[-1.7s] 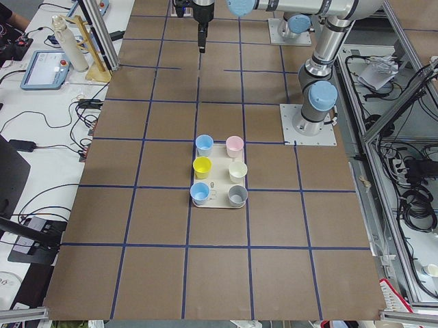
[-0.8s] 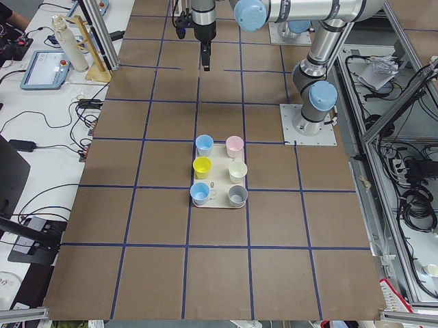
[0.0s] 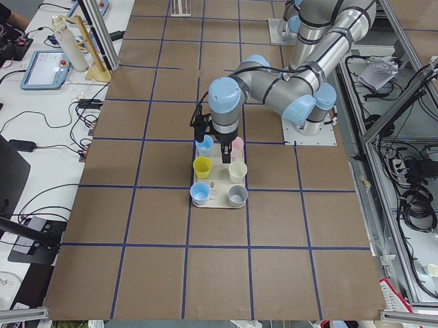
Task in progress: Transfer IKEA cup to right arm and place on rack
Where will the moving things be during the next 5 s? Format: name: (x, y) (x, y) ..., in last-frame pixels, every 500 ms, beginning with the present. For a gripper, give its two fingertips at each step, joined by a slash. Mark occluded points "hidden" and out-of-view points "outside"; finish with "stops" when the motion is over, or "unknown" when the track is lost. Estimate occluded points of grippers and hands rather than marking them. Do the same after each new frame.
grey cup: (237, 196) (237, 196) hidden hidden hidden hidden hidden hidden hidden (214, 55) (214, 55)
robot's left gripper: (227, 159)/(227, 137) (229, 202)/(233, 180) (232, 212)/(235, 190) (234, 217)/(238, 196) (236, 216)/(239, 197) (236, 212)/(238, 200) (237, 204)/(238, 203) (240, 197)/(240, 196) (229, 160)/(229, 160) (213, 92)/(213, 91) (214, 44)/(214, 43)

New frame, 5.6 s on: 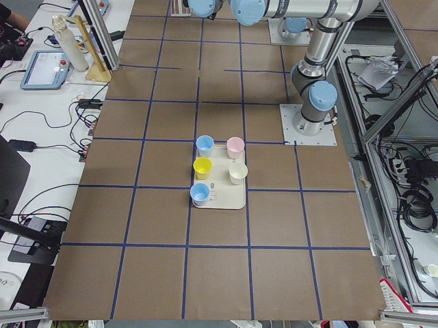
robot's left gripper: (219, 0)/outside outside outside outside outside outside outside outside outside (218, 10)/outside (215, 39)/(217, 18)

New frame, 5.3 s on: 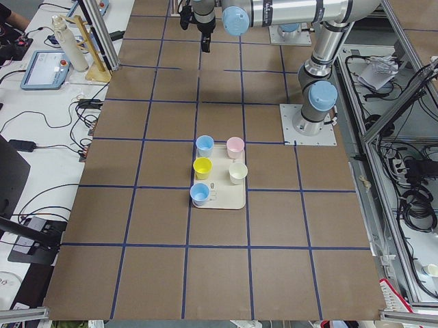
robot's left gripper: (208, 52)/(211, 34) (202, 54)/(203, 40) (202, 54)/(203, 40) (207, 53)/(208, 40) (208, 51)/(208, 37) (207, 51)/(207, 37) (207, 52)/(208, 38) (208, 54)/(208, 40) stops

